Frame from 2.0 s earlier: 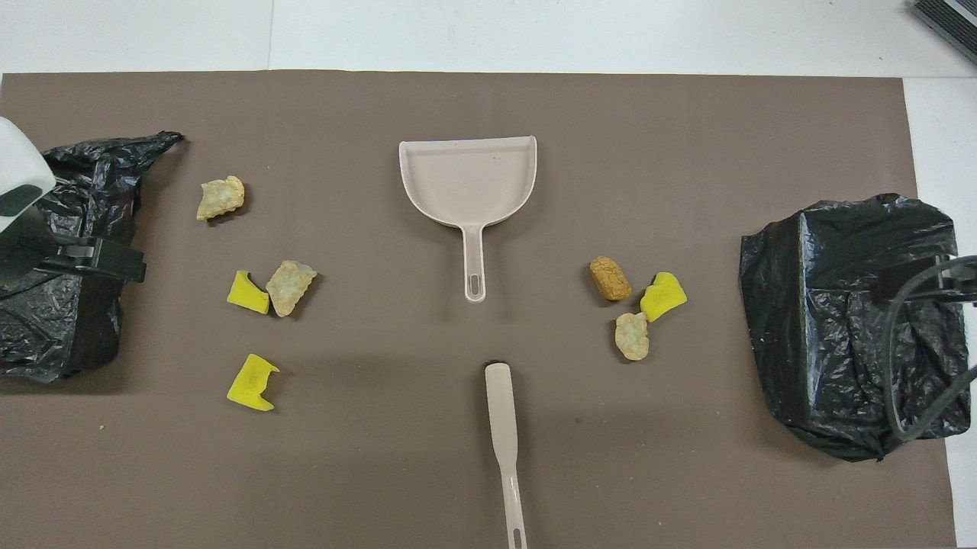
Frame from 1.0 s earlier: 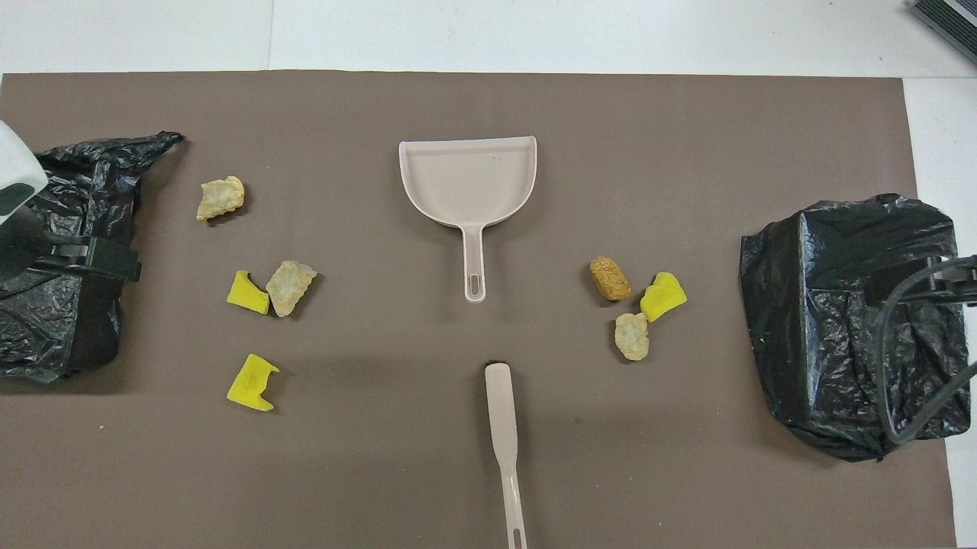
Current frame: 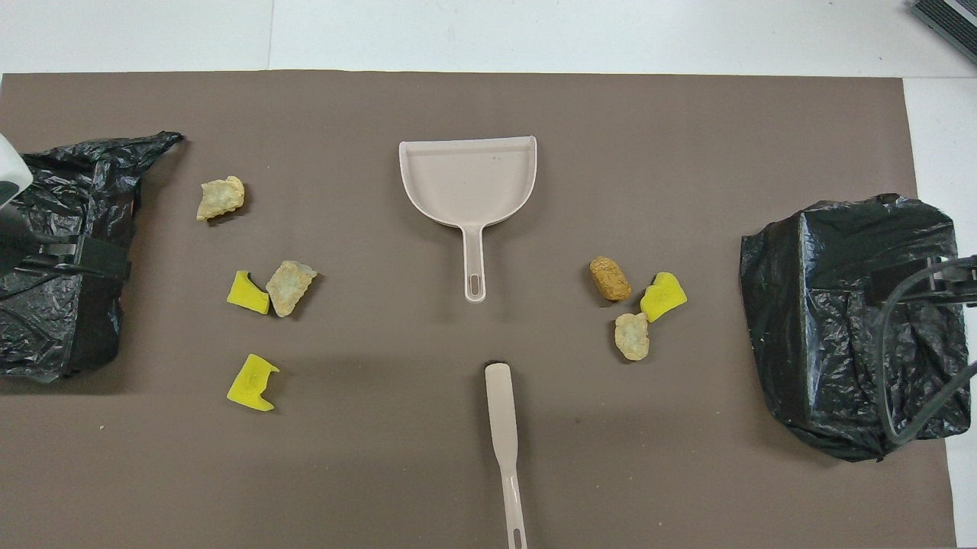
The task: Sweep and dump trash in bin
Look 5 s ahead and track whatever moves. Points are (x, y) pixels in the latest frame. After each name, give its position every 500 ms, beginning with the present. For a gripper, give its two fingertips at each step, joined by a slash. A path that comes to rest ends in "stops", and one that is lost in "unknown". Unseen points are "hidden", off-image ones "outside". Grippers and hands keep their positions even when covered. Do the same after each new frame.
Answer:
robot's left gripper: (120, 269)/(37, 266) (120, 269)/(37, 266) (122, 270)/(39, 266) (215, 287)/(138, 273) (335, 320)/(267, 300) (423, 373)/(356, 357) (510, 447)/(447, 436) (541, 497)/(481, 484) (541, 499)/(483, 493) (532, 494)/(493, 491) (519, 488)/(502, 487)

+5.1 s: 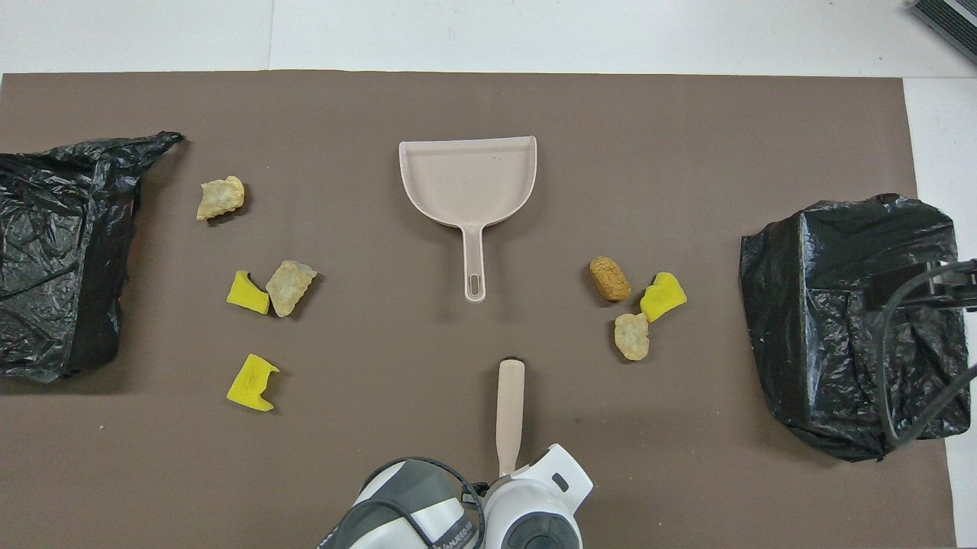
beige hand brush: (508, 453) (462, 423) (390, 358) (301, 273) (210, 200) (151, 220) (193, 263) (269, 299) (293, 328) (256, 306) (213, 358)
pastry piece: (221, 197) (221, 197) (221, 197) (221, 197) (221, 197) (222, 197) (271, 240) (336, 305) (360, 340) stops
pastry piece: (290, 287) (290, 287) (290, 287) (290, 287) (290, 287) (290, 287) (290, 287) (318, 336) (328, 369) stops
yellow sponge wedge: (247, 293) (247, 293) (247, 293) (247, 293) (247, 293) (247, 293) (248, 293) (283, 327) (296, 357) stops
robot's left gripper: (515, 487)/(498, 486) (475, 456)/(458, 456) (402, 394)/(385, 395) (312, 291)/(295, 291) (213, 234)/(195, 231) (142, 251)/(127, 244) (176, 287)/(165, 275) (239, 322)/(233, 308) (262, 346)/(257, 331) (233, 344)/(219, 333) (216, 385)/(198, 379)
robot's right gripper: (966, 299)/(872, 298) (966, 299)/(873, 300) (925, 306)/(835, 310) (736, 254)/(664, 251) (597, 222)/(536, 219) (523, 238)/(465, 235) (500, 251)/(444, 250) (478, 266)/(461, 266) (478, 263)/(474, 263) (497, 282)/(489, 282) (513, 280)/(469, 280)

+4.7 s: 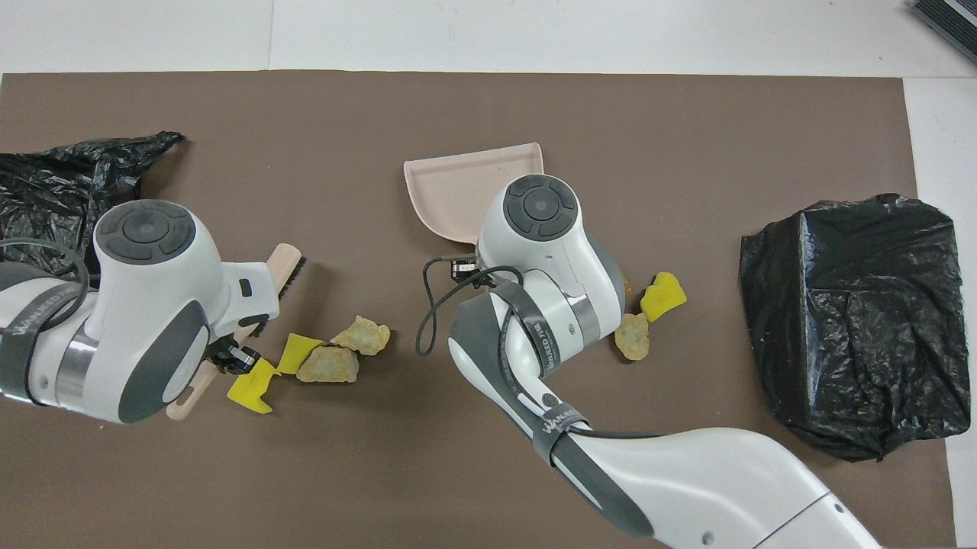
beige dustpan: (481, 203) (481, 204) (486, 204) (495, 188) (491, 248) (484, 296) (477, 302) stops
beige hand brush: (234, 331) (198, 377) (198, 422) (203, 438) (263, 462) (295, 451) (311, 436) (332, 422) (397, 376) (413, 338) (340, 304)
pastry piece: (362, 335) (362, 335) (362, 335) (362, 335) (362, 335) (366, 331) (377, 329) (386, 326) (396, 272) (402, 242) (402, 243)
pastry piece: (328, 366) (328, 366) (328, 366) (328, 366) (328, 366) (339, 364) (358, 366) (378, 367) (439, 313) (472, 279) (468, 274)
yellow sponge wedge: (299, 352) (299, 352) (299, 352) (299, 352) (302, 337) (312, 328) (335, 320) (356, 311) (361, 251) (363, 218) (363, 218)
notched yellow sponge piece: (252, 384) (252, 384) (252, 384) (252, 384) (266, 370) (283, 357) (308, 341) (334, 325) (348, 291) (356, 273) hidden
robot's left gripper: (225, 362)/(209, 354) (196, 407)/(177, 403) (206, 451)/(185, 454) (229, 462)/(211, 472) (279, 489)/(262, 498) (319, 472)/(303, 480) (331, 456)/(315, 462) (350, 447)/(334, 453) (426, 413)/(411, 418) (450, 381)/(434, 385) (342, 322)/(325, 327)
robot's right gripper: (505, 281)/(478, 281) (511, 280)/(472, 280) (503, 275)/(484, 276) (538, 260)/(519, 266) (581, 275)/(572, 292) (574, 295)/(572, 314) (560, 310)/(557, 328) stops

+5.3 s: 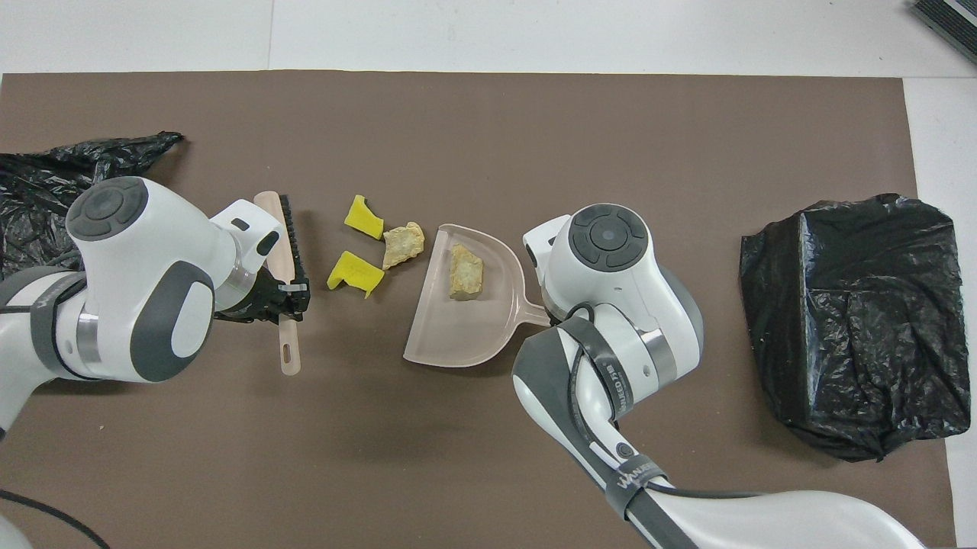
beige dustpan: (473, 299) (473, 299) (473, 299) (474, 298) (482, 290) (502, 275) (508, 286) (511, 291) (514, 299) (516, 312) (508, 317)
beige hand brush: (281, 282) (328, 286) (394, 326) (420, 347) (368, 319) (375, 321) (432, 343) (451, 350) (420, 364) (387, 381) (436, 394)
pastry piece: (401, 244) (404, 247) (461, 272) (486, 284) (490, 278) (509, 262) (512, 273) (515, 277) (517, 284) (517, 295) (508, 302)
pastry piece: (466, 271) (466, 271) (492, 288) (503, 298) (511, 292) (529, 277) (533, 287) (535, 290) (539, 295) (542, 303) (533, 311)
yellow sponge wedge: (363, 218) (374, 221) (439, 258) (468, 278) (458, 259) (477, 243) (480, 256) (482, 261) (483, 272) (482, 286) (473, 291)
notched yellow sponge piece: (356, 273) (377, 282) (440, 327) (466, 338) (412, 310) (409, 300) hidden hidden hidden (447, 356) (474, 364)
robot's left gripper: (297, 311)/(281, 315) (327, 310)/(311, 309) (398, 358)/(383, 353) (425, 380)/(409, 376) (369, 348)/(353, 346) (379, 348)/(362, 347) (449, 377)/(432, 377) (468, 383)/(449, 384) (426, 401)/(408, 404) (395, 409)/(379, 411) (459, 429)/(442, 428)
robot's right gripper: (563, 311)/(557, 329) (563, 312)/(557, 330) (563, 312)/(557, 330) (563, 313)/(558, 330) (572, 306)/(567, 324) (594, 292)/(588, 310) (597, 302)/(592, 320) (600, 302)/(596, 320) (601, 301)/(598, 320) (607, 305)/(607, 324) (595, 313)/(594, 332)

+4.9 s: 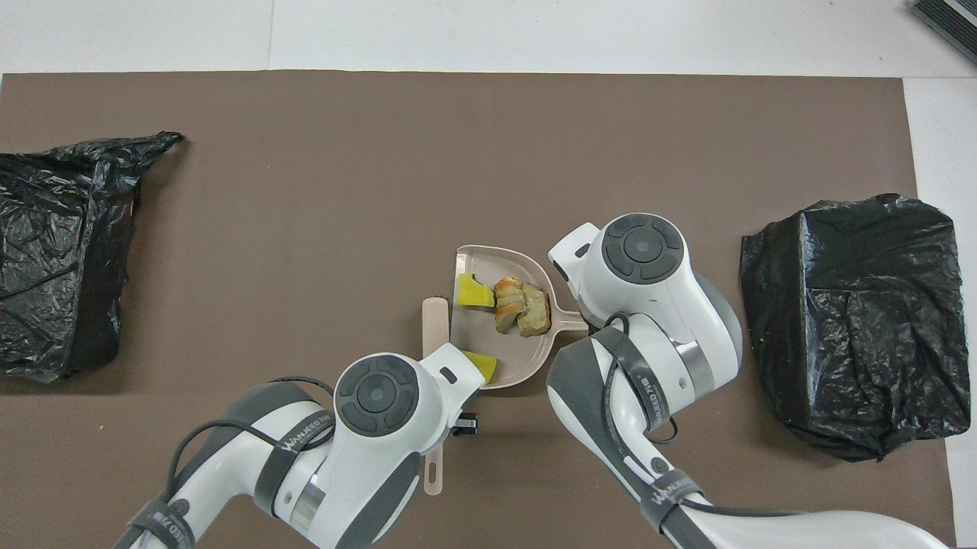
beige dustpan: (508, 317) (507, 317) (514, 311) (514, 310) (511, 311) (529, 302) (614, 275) (818, 302) (971, 336) (965, 339) (952, 341)
beige hand brush: (433, 395) (447, 390) (402, 369) (419, 378) (484, 404) (447, 389) (430, 413) (447, 448) (449, 451) stops
pastry piece: (508, 302) (507, 302) (518, 294) (519, 293) (515, 294) (526, 286) (615, 260) (807, 284) (951, 316) (940, 320) (882, 328)
pastry piece: (533, 311) (531, 311) (542, 305) (542, 303) (537, 305) (550, 297) (641, 274) (838, 298) (975, 328) (972, 323) (923, 329)
yellow sponge wedge: (473, 291) (469, 288) (434, 303) (446, 303) (473, 306) (489, 299) (573, 273) (760, 307) (905, 343) (900, 348) (858, 357)
notched yellow sponge piece: (472, 366) (485, 355) (476, 335) (478, 333) (498, 349) (506, 338) (588, 318) (783, 353) (934, 384) stops
robot's left gripper: (445, 425)/(428, 425) (464, 423)/(447, 423) (416, 397)/(400, 399) (434, 409)/(417, 409) (491, 436)/(473, 434) (461, 420)/(444, 420) (441, 444)/(423, 446) (460, 481)/(443, 483) (464, 478)/(436, 482) (457, 412)/(399, 429) (341, 316)/(281, 333)
robot's right gripper: (597, 312)/(595, 331) (595, 313)/(594, 332) (606, 308)/(604, 327) (606, 308)/(604, 327) (602, 311)/(599, 329) (613, 305)/(610, 323) (703, 284)/(699, 304) (942, 317)/(940, 340) outside outside outside

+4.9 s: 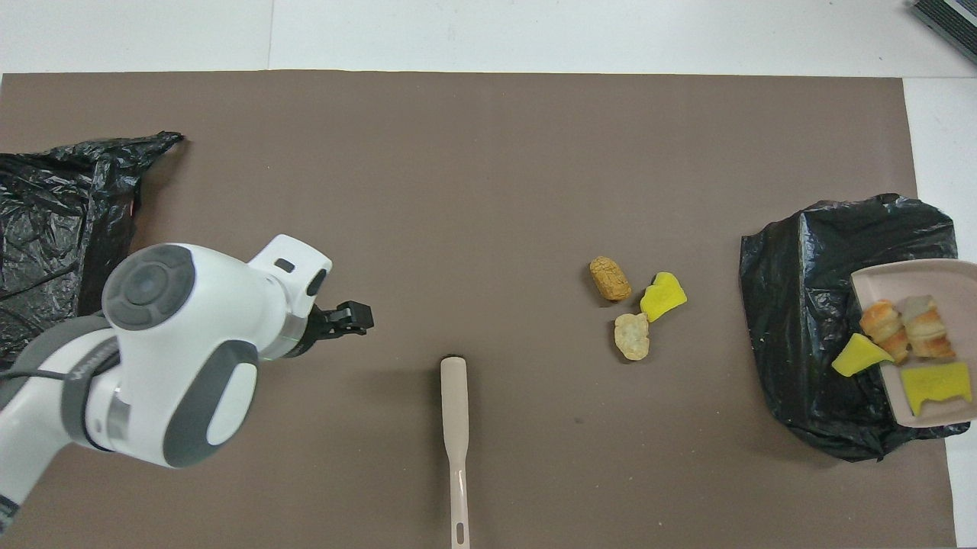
beige dustpan: (950, 342) (965, 339) (973, 342) (975, 343) (962, 337) (971, 330) (968, 331) (858, 299) (707, 256) (561, 223) (482, 216)
pastry piece: (925, 328) (912, 335) (906, 338) (905, 335) (894, 331) (860, 340) (849, 345) hidden hidden (849, 345) (849, 345)
yellow sponge wedge: (859, 355) (849, 368) (844, 374) (844, 374) (843, 374) (839, 389) (838, 395) (838, 395) hidden (838, 395) (838, 395)
notched yellow sponge piece: (936, 386) (946, 380) (947, 380) (940, 381) hidden (879, 389) (879, 389) (879, 389) hidden (879, 389) (879, 389)
robot's left gripper: (364, 327)/(305, 345) (230, 279)/(166, 288) (136, 259)/(67, 264) (96, 248)/(15, 250) (96, 252)/(15, 254) (93, 256)/(11, 257) stops
robot's right gripper: outside outside outside outside outside outside outside outside (787, 343)/(762, 355) (581, 305)/(559, 308) (485, 287)/(465, 287)

